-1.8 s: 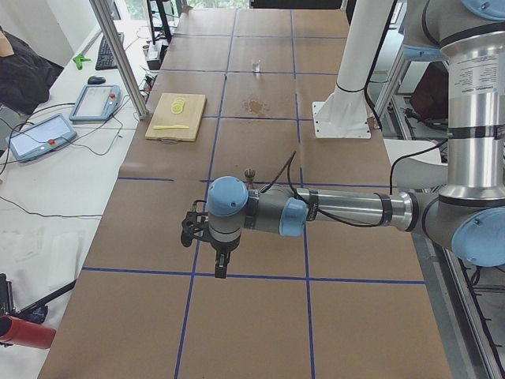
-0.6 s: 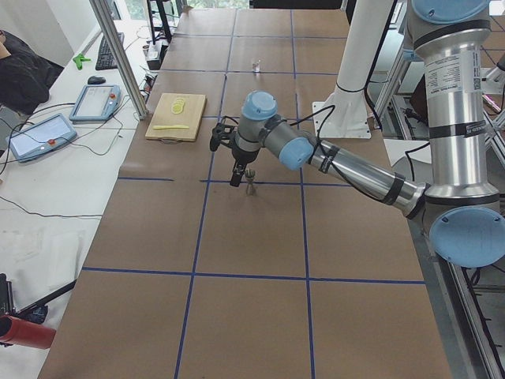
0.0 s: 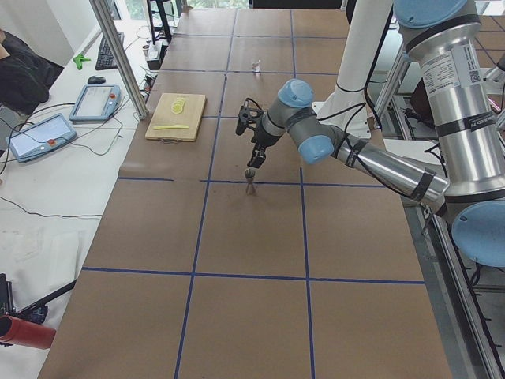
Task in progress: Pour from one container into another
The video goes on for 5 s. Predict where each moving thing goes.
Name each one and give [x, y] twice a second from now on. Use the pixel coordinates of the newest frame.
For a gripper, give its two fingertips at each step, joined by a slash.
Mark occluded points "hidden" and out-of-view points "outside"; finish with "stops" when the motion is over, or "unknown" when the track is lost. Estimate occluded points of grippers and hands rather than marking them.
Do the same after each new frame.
robot's left gripper: [253, 163]/[256, 142] [271, 166]/[268, 147] [282, 178]/[275, 161] [278, 178]/[270, 164] [271, 180]/[262, 166] [265, 188]/[256, 174] [262, 193]/[253, 179] [257, 192]/[248, 179] [250, 191]/[241, 179] [247, 191]/[240, 181] [247, 188]/[240, 179]
robot's right gripper: [251, 3]/outside [250, 1]/outside [252, 18]/[257, 13] [258, 23]/[262, 19] [262, 32]/[266, 28] [263, 34]/[267, 30] stops

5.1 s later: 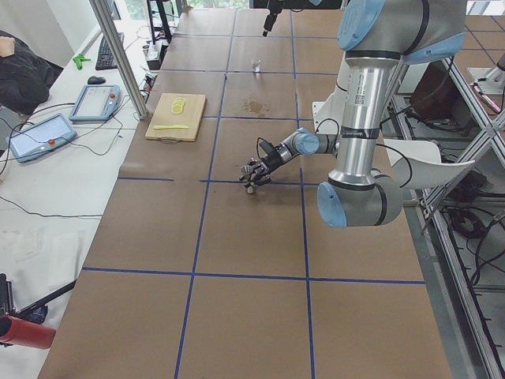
steel jigger: [249, 180] [238, 171] [227, 161] [226, 146] [227, 128] [228, 111] [231, 105] [237, 105] [242, 106] stops
robot's left gripper: [247, 188]/[240, 179] [235, 184]/[233, 181] [219, 165]/[216, 161] [215, 144]/[213, 141] [217, 127]/[216, 124] [221, 119]/[219, 116] [226, 106]/[226, 102] [231, 104]/[233, 100] [236, 109]/[237, 105] stops
robot's right gripper: [265, 36]/[269, 31] [265, 36]/[269, 31] [266, 36]/[271, 31] [270, 45]/[273, 37] [271, 46]/[274, 38] [271, 46]/[273, 38] [272, 49]/[275, 41] [271, 51]/[274, 43] [267, 54]/[270, 45] [262, 59]/[265, 50] [261, 65]/[263, 55]

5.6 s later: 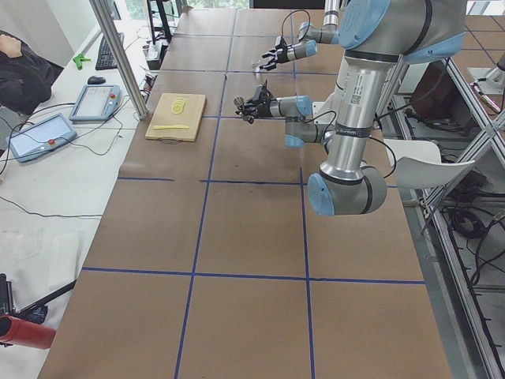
small clear glass cup: [256, 66] [256, 66] [256, 66] [256, 66] [256, 66] [256, 66] [256, 66] [255, 65] [254, 63] [252, 59] [250, 56]
robot's left gripper: [237, 113]/[238, 109] [237, 115]/[239, 111] [237, 115]/[239, 111] [237, 115]/[239, 111] [237, 114]/[239, 111] [237, 115]/[239, 111] [237, 115]/[239, 111] [237, 115]/[239, 112] [238, 114]/[239, 110] [242, 114]/[243, 111] [250, 111]/[252, 107]
robot's right gripper: [259, 67]/[261, 56] [256, 67]/[259, 57] [254, 67]/[257, 57] [252, 68]/[256, 59] [252, 69]/[256, 59] [252, 69]/[256, 60] [251, 68]/[255, 61] [251, 68]/[254, 62] [250, 66]/[253, 61] [247, 59]/[249, 54] [245, 58]/[245, 51]

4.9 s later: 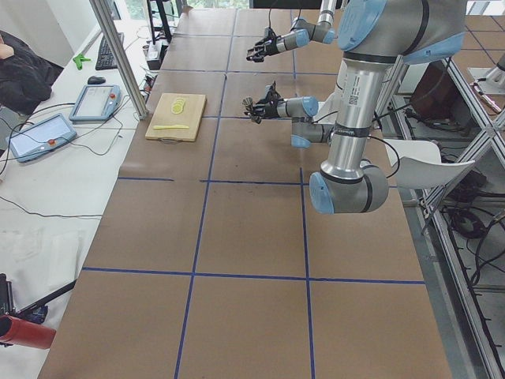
steel jigger: [251, 109] [257, 100] [261, 92] [262, 90] [263, 88] [263, 87] [263, 85] stops
robot's left gripper: [249, 112]/[251, 109] [255, 101]/[257, 98] [257, 96]/[259, 93] [259, 94]/[261, 91] [260, 92]/[262, 89] [260, 91]/[262, 88] [259, 88]/[262, 86] stops

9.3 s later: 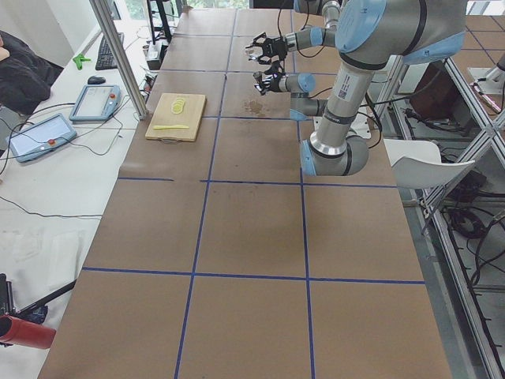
steel jigger: [260, 82] [260, 82] [260, 82] [260, 82] [260, 83] [260, 83] [258, 82] [256, 81] [248, 96] [239, 112] [230, 127]
small clear glass cup: [252, 54] [252, 53] [252, 53] [252, 52] [251, 50] [248, 47] [244, 44] [240, 40] stops
robot's left gripper: [256, 87]/[259, 84] [256, 87]/[259, 84] [256, 87]/[259, 84] [257, 87]/[259, 84] [257, 87]/[259, 85] [257, 87]/[259, 85] [256, 85]/[258, 83] [252, 86]/[254, 84] [240, 97]/[242, 94] [233, 111]/[234, 108] [224, 132]/[225, 129]
robot's right gripper: [248, 57]/[245, 47] [248, 57]/[245, 46] [248, 56]/[245, 45] [248, 56]/[245, 45] [248, 56]/[245, 45] [245, 51]/[244, 40] [239, 44]/[238, 34] [235, 43]/[234, 34] stops

